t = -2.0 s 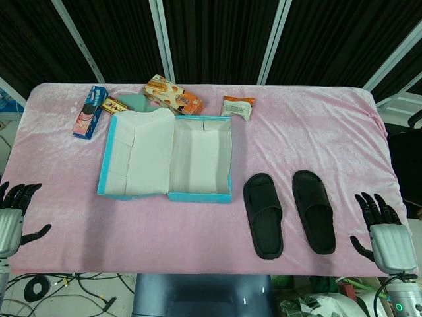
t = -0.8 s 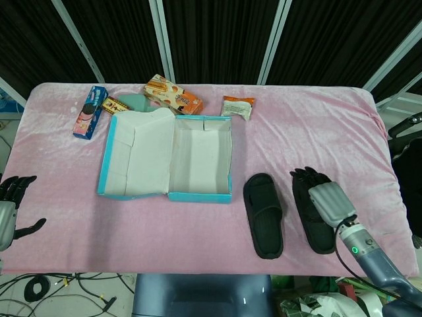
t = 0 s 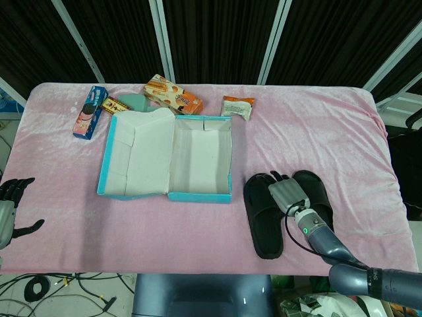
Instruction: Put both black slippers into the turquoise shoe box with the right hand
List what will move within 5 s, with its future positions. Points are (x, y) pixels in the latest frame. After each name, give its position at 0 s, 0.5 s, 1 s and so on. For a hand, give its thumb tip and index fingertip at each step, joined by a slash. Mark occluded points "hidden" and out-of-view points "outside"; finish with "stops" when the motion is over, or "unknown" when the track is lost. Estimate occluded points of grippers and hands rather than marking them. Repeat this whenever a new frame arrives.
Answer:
black slipper: (263, 215) (265, 215) (269, 219) (268, 207) (251, 191) (224, 177) (208, 161) (205, 148) (206, 143) (209, 158) (213, 162)
right robot hand: (272, 209)/(258, 176) (277, 212)/(271, 175) (276, 209)/(268, 183) (278, 201)/(272, 170) (266, 188)/(260, 153) (239, 173)/(234, 139) (222, 158)/(220, 123) (218, 146)/(218, 112) (215, 146)/(218, 112) (215, 157)/(219, 125) (219, 159)/(222, 127)

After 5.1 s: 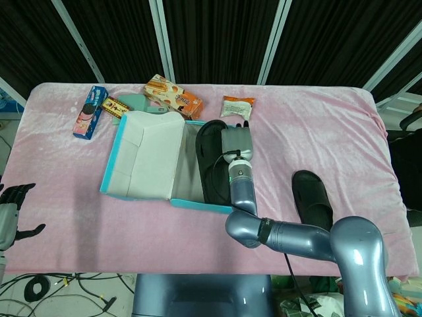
black slipper: (214, 163) (224, 160) (222, 160) (223, 160) (222, 162) (221, 167) stops
left robot hand: (45, 225)/(35, 184) (45, 225)/(35, 184) (44, 225)/(34, 184) (48, 224)/(39, 184) (47, 225)/(38, 185) (47, 225)/(38, 185) (47, 226)/(37, 185) (50, 224)/(41, 183) (53, 223)/(45, 182) (54, 226)/(46, 185) (55, 227)/(46, 186)
right robot hand: (220, 159)/(223, 127) (220, 158)/(222, 121) (221, 159)/(220, 122) (224, 156)/(218, 122) (217, 154)/(215, 123) (213, 162)/(212, 133) (215, 165)/(211, 134) (246, 173)/(235, 135) (291, 189)/(276, 150) (310, 202)/(298, 169) (319, 206)/(308, 172)

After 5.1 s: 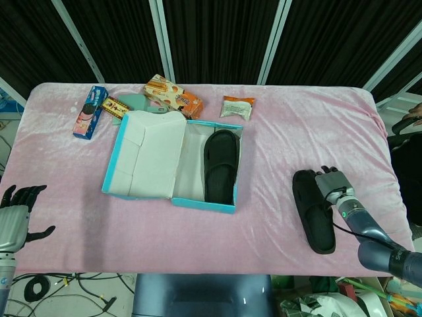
black slipper: (221, 168) (221, 168) (221, 168) (221, 168) (221, 168) (221, 168) (221, 168) (224, 178) (227, 186) stops
black slipper: (314, 211) (314, 211) (313, 206) (285, 190) (237, 171) (210, 153) (201, 154) (198, 167) (200, 176) (212, 176) (207, 176)
turquoise shoe box: (175, 160) (175, 160) (175, 160) (175, 160) (175, 160) (175, 160) (175, 161) (177, 169) (180, 176) stops
right robot hand: (320, 206)/(310, 172) (323, 205)/(315, 175) (323, 201)/(316, 170) (300, 188)/(292, 154) (254, 171)/(247, 139) (228, 155)/(225, 123) (218, 157)/(217, 125) (213, 167)/(213, 134) (213, 174)/(211, 137) (219, 175)/(214, 134) (223, 179)/(215, 140)

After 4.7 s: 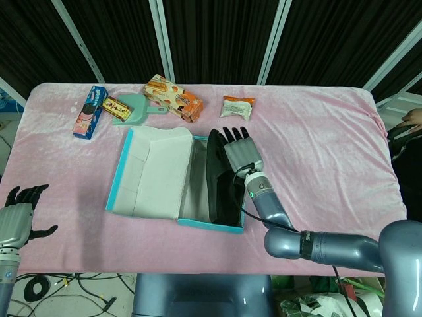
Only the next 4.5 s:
black slipper: (228, 187) (228, 187) (228, 187) (228, 187) (229, 187) (231, 191) (234, 196) (237, 200) (241, 204) (242, 205)
black slipper: (219, 176) (199, 176) (199, 176) (198, 176) (198, 177) (199, 182) (202, 189) (207, 194) (210, 194) (212, 194)
turquoise shoe box: (181, 178) (180, 178) (180, 178) (180, 178) (180, 178) (182, 180) (184, 185) (187, 188) (191, 190) (193, 190)
right robot hand: (223, 175)/(216, 133) (223, 182)/(215, 145) (228, 184)/(214, 146) (214, 186)/(196, 152) (199, 179)/(184, 145) (196, 180)/(183, 146) (198, 186)/(185, 156) (201, 190)/(188, 161) (207, 190)/(193, 158) (221, 187)/(206, 149)

